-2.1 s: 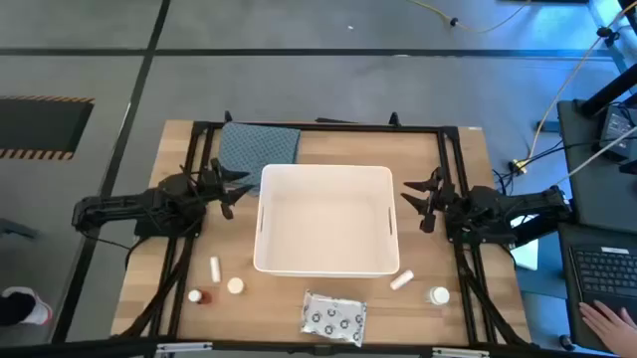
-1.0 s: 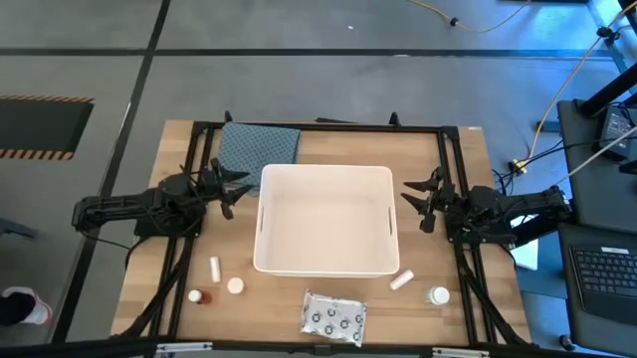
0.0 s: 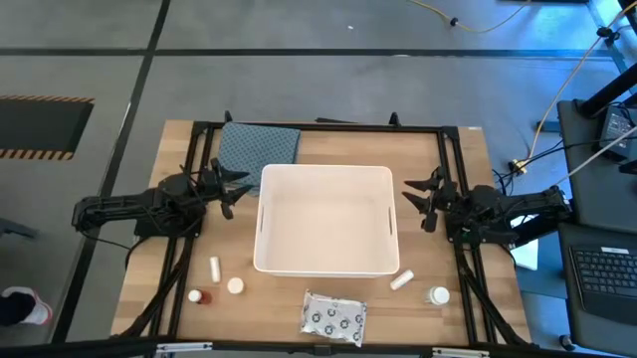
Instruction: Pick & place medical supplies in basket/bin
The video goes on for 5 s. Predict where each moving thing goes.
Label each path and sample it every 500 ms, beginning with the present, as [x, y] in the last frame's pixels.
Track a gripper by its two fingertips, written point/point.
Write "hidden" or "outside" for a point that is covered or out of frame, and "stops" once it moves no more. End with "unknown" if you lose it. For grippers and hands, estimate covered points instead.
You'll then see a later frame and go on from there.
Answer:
robot's left gripper: [250, 174]/[254, 186] [250, 174]/[254, 186] [250, 174]/[254, 186] [250, 174]/[253, 185] [252, 179]/[254, 191] [252, 178]/[254, 192] [254, 187]/[253, 203] [250, 179]/[248, 192] [232, 153]/[240, 166] [213, 183]/[228, 194] [200, 232]/[220, 238]
robot's right gripper: [403, 192]/[405, 182] [425, 175]/[425, 167] [446, 165]/[442, 157] [445, 165]/[441, 158] [444, 166]/[440, 158] [444, 166]/[440, 158] [444, 166]/[440, 158] [444, 166]/[441, 158] [443, 166]/[441, 158] [438, 168]/[436, 160] [435, 170]/[433, 162]

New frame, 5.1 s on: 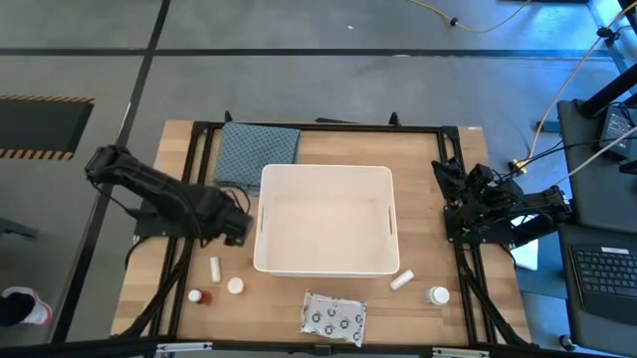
white gauze roll: [215, 270] [215, 270] [217, 270] hidden [236, 189] [275, 187] [316, 193] hidden hidden hidden hidden
robot's left gripper: [206, 241]/[226, 245] [208, 267]/[227, 266] [212, 268]/[226, 268] [218, 264]/[222, 264] [233, 216]/[236, 216] [281, 173]/[282, 177] [320, 201]/[320, 204] [314, 219]/[314, 223] [306, 234]/[305, 237] [296, 234]/[296, 238] [289, 234]/[290, 238]

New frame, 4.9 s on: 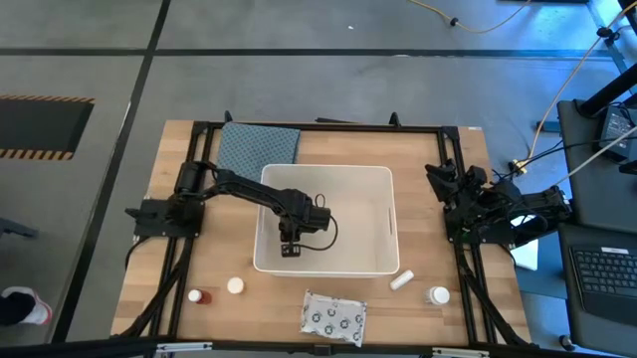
robot's left gripper: [289, 234]/[290, 237] [288, 228]/[288, 238] [295, 216]/[296, 227] [311, 191]/[311, 203] [306, 178]/[308, 190] stops
robot's right gripper: [428, 174]/[426, 166] [432, 171]/[430, 164] [436, 171]/[432, 160] [426, 174]/[427, 160] [420, 196]/[434, 191] [415, 223]/[433, 220] [389, 235]/[404, 234] [384, 248]/[401, 249] [387, 251]/[401, 251] [391, 255]/[398, 254] [392, 251]/[396, 250]

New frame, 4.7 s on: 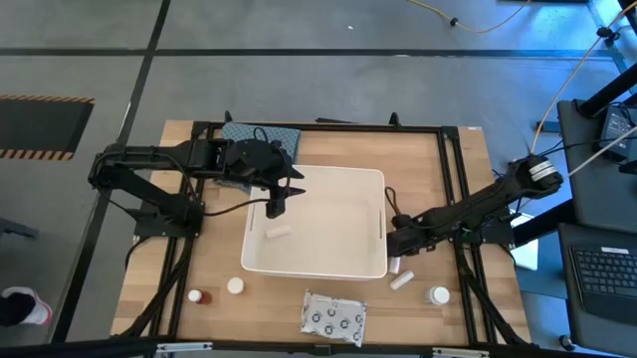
white gauze roll: [394, 261] [400, 240] [403, 212] [386, 167] [349, 170] [345, 174] [340, 177] [313, 190] hidden hidden hidden
robot's left gripper: [304, 178]/[305, 190] [304, 176]/[306, 189] [304, 176]/[306, 189] [333, 181]/[333, 193] [349, 186]/[348, 199] [352, 174]/[351, 188] [352, 177]/[351, 181] [307, 203]/[307, 207] [288, 217]/[288, 220] [283, 227]/[283, 230] [283, 221]/[283, 228]
robot's right gripper: [392, 254]/[397, 254] [399, 243]/[402, 243] [405, 198]/[406, 197] [382, 157]/[385, 152] [346, 164]/[348, 158] [344, 170]/[346, 164] [344, 173]/[347, 164] [382, 169]/[387, 151] [398, 160]/[405, 143] [398, 161]/[405, 144] [397, 169]/[402, 152]

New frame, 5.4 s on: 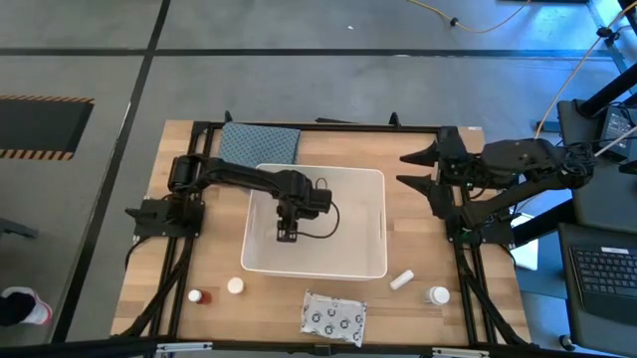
white gauze roll: [402, 279] [402, 279] hidden hidden hidden hidden [409, 229] [400, 212] [384, 183] [376, 178] [375, 176]
robot's left gripper: [287, 216]/[287, 226] [293, 207]/[292, 218] [317, 188]/[315, 201] [318, 167]/[316, 181] [318, 169]/[317, 183] [318, 169]/[316, 182] [321, 166]/[319, 180] [363, 171]/[359, 187] [377, 170]/[373, 186] [378, 170]/[374, 187] [379, 171]/[377, 182]
robot's right gripper: [397, 179]/[401, 160] [405, 208]/[406, 190] [411, 245]/[411, 228] [412, 283]/[407, 270] [404, 289]/[398, 276] [404, 283]/[402, 277] [416, 262]/[415, 258] [394, 188]/[396, 184] [381, 184]/[383, 179] [374, 182]/[375, 177] [372, 181]/[374, 174]

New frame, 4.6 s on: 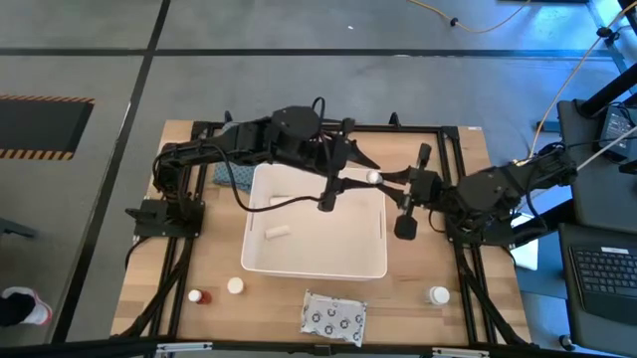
white gauze roll: [374, 178] [375, 176] [367, 177] hidden hidden hidden hidden hidden hidden [282, 208] [282, 208]
robot's left gripper: [379, 169]/[375, 185] [379, 172]/[377, 180] [371, 177]/[369, 182] [313, 186]/[312, 190] [284, 210]/[284, 213] [281, 223]/[280, 226] [279, 224]/[279, 227] [278, 219]/[278, 225] [287, 209]/[287, 219] [315, 194]/[314, 205] [328, 170]/[327, 183]
robot's right gripper: [372, 182]/[374, 177] [372, 181]/[374, 174] [376, 185]/[382, 168] [392, 191]/[403, 167] [392, 192]/[402, 167] [392, 191]/[403, 167] [392, 191]/[403, 167] [392, 191]/[403, 167] [392, 206]/[399, 181] [419, 241]/[428, 221] [433, 276]/[455, 265]

